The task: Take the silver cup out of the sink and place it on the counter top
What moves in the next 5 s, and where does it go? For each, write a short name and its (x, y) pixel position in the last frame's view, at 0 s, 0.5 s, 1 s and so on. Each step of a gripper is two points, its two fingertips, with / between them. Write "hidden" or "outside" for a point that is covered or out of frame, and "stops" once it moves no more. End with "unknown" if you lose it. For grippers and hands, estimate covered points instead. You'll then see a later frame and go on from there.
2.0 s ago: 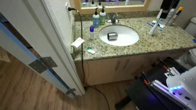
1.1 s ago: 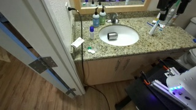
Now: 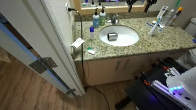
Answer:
gripper: (145, 11)/(130, 11) (137, 20)/(125, 23) (133, 22)/(121, 24) (127, 23)/(117, 25) (121, 25)/(112, 26) (119, 23)/(111, 26) (117, 23)/(108, 27) (117, 27)/(108, 30) (117, 27)/(108, 31) (117, 31)/(109, 35) (117, 35)/(109, 37)

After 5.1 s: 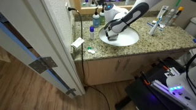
silver metal cup: (112, 36) hidden hidden hidden hidden hidden (113, 29) (115, 23) (116, 16) (107, 21) (101, 24)
gripper: (117, 35)/(110, 37) (115, 39)/(108, 41) (114, 36)/(106, 38) (118, 36)/(111, 38) (117, 37)/(114, 38) (115, 36)/(115, 37) (116, 31)/(116, 31) (120, 18)/(119, 19) (122, 10)/(122, 11) (117, 17)/(116, 18) (106, 20)/(106, 20)

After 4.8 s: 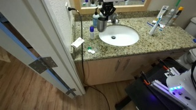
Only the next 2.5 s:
silver metal cup: (102, 24) (100, 23) (93, 20) (92, 24) (92, 26) (92, 26)
gripper: (107, 20)/(107, 20) (105, 20)/(104, 20) (98, 18)/(97, 18) (97, 22)/(97, 22) (97, 23)/(96, 23) (98, 15)/(92, 15)

